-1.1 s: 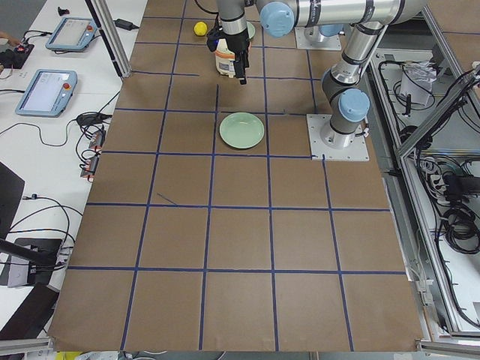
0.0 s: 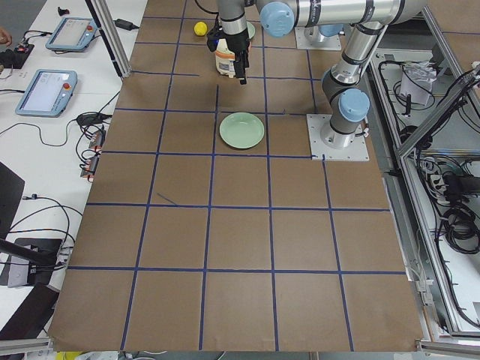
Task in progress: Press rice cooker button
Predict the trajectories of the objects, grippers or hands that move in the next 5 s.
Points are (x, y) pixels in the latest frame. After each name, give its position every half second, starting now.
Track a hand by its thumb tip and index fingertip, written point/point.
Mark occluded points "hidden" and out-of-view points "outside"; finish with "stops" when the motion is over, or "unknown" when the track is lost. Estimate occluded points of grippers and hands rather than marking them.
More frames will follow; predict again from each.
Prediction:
white rice cooker lid: (231, 44) (231, 44) (231, 44) (231, 44) (231, 44) (231, 44) (231, 44) (231, 44) (231, 41) (232, 29) (231, 24)
human hand: (7, 43)/(11, 42) (14, 44)/(20, 42) stops

